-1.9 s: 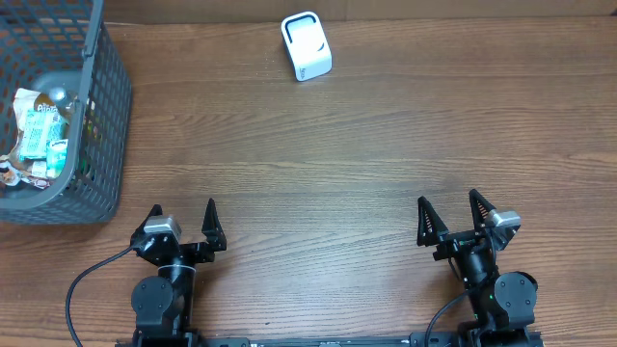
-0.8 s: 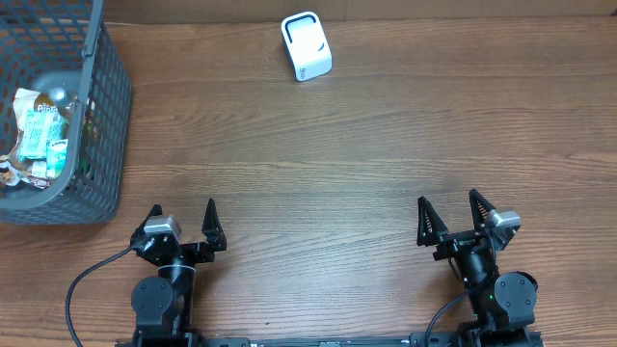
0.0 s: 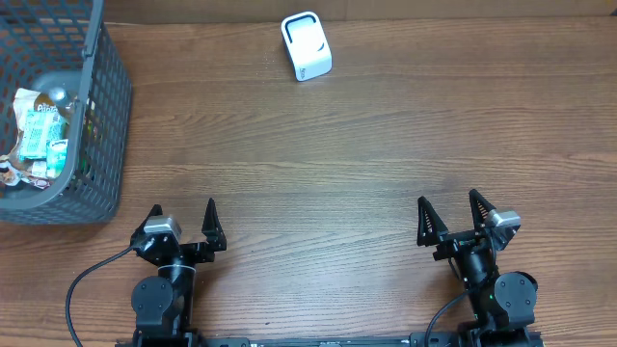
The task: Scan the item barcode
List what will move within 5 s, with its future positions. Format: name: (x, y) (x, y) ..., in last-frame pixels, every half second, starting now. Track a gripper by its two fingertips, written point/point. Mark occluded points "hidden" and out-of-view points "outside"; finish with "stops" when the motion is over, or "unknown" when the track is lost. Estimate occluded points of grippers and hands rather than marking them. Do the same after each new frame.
robot's left gripper: (161, 207)/(209, 201) (161, 207)/(209, 201) (161, 207)/(209, 201) (161, 207)/(209, 201) (161, 207)/(209, 201) (161, 207)/(209, 201) (158, 203)/(207, 197) (90, 195)/(167, 202) outside/(68, 253) (27, 92)/(128, 96) (102, 87)/(174, 93)

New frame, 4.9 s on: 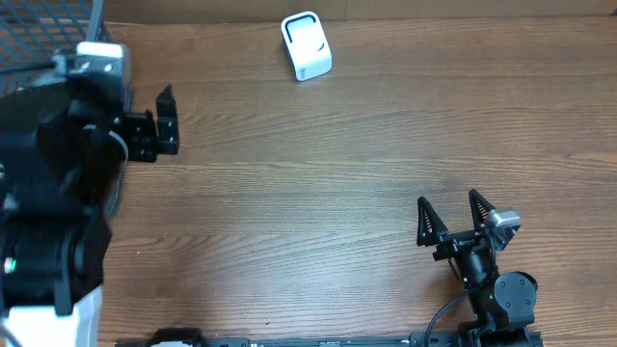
robot's left gripper: (95, 86)/(170, 92) (114, 90)/(181, 96) (151, 93)/(156, 93) (165, 93)/(165, 93) (165, 93)/(170, 93) (147, 91)/(150, 91) (26, 101)/(40, 95) outside/(24, 123) (25, 159)/(67, 140) (51, 167)/(91, 149) (67, 170)/(93, 158)

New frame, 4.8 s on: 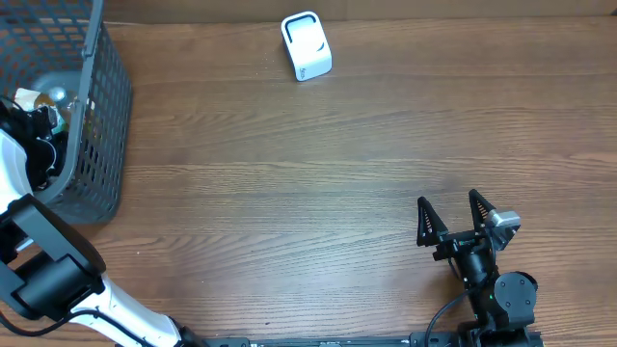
small teal tissue pack: hidden hidden hidden (248, 221) (396, 252) (426, 259) stops
green-lidded jar: hidden hidden hidden (164, 108) (236, 130) (290, 149) (329, 159) (332, 167) stops
robot's left gripper: (60, 172)/(98, 155) (65, 168)/(90, 158) outside (109, 99)/(142, 89) (222, 118)/(254, 119) (284, 138)/(312, 138) (318, 145)/(344, 148) (324, 155)/(350, 157) (323, 162)/(349, 164) (315, 162)/(359, 166) (310, 141)/(356, 147)

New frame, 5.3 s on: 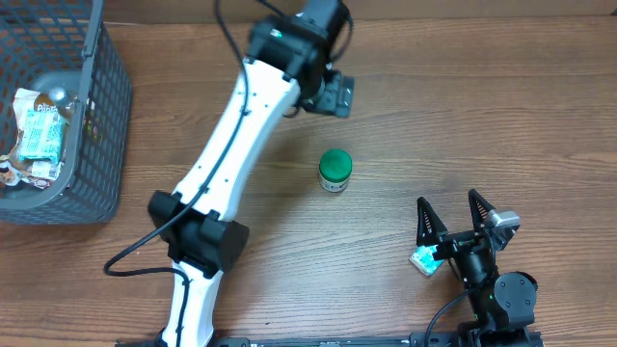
yellow bottle with silver cap: (76, 114) (76, 114) (76, 114) (76, 114) (76, 114) (76, 114) (49, 88) (63, 56) (157, 83) (232, 129) (285, 171)
robot's left gripper: (287, 98)/(338, 103) (126, 10)/(191, 4) outside/(18, 22) (17, 102)/(68, 83) (54, 119)/(99, 107) (75, 119)/(89, 115) (39, 98)/(55, 92) (12, 58)/(34, 49) (148, 102)/(167, 99) (242, 126)/(259, 127) (276, 170)/(291, 171)

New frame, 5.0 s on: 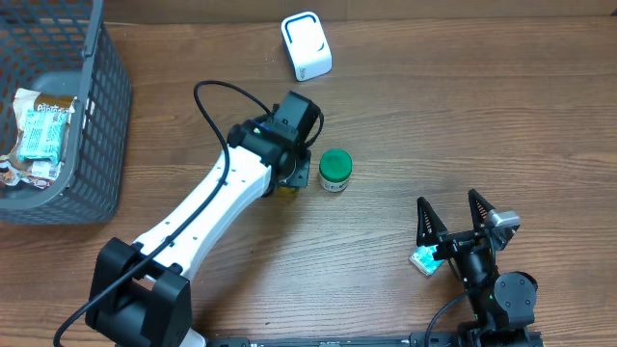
robot's left gripper: (276, 170)/(291, 171) (273, 177)/(289, 178) (263, 177)/(301, 179) (242, 136)/(294, 142) (93, 75)/(162, 76) outside/(37, 65) outside outside/(34, 129) (7, 146)/(60, 140) (19, 146)/(70, 143) (23, 159)/(69, 156)

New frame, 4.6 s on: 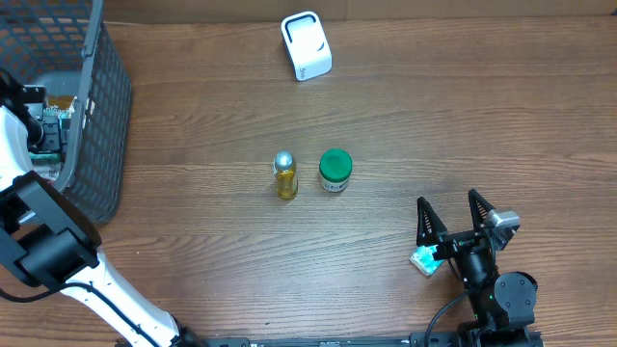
long teal packet: (45, 136) (50, 136) (46, 130) hidden (89, 48) (172, 113) (222, 162) (224, 169) stops
brown and cream snack bag: (39, 140) (43, 141) (43, 136) (2, 77) (106, 67) (181, 126) (224, 173) (222, 180) stops
robot's left gripper: (20, 147)/(71, 143) (32, 160)/(60, 158) (41, 151)/(51, 149) outside (116, 93)/(127, 88) (200, 144)/(210, 140) (223, 189)/(231, 186) (205, 201)/(242, 189) (186, 152)/(234, 144) (115, 125)/(169, 118) (112, 126)/(167, 119)

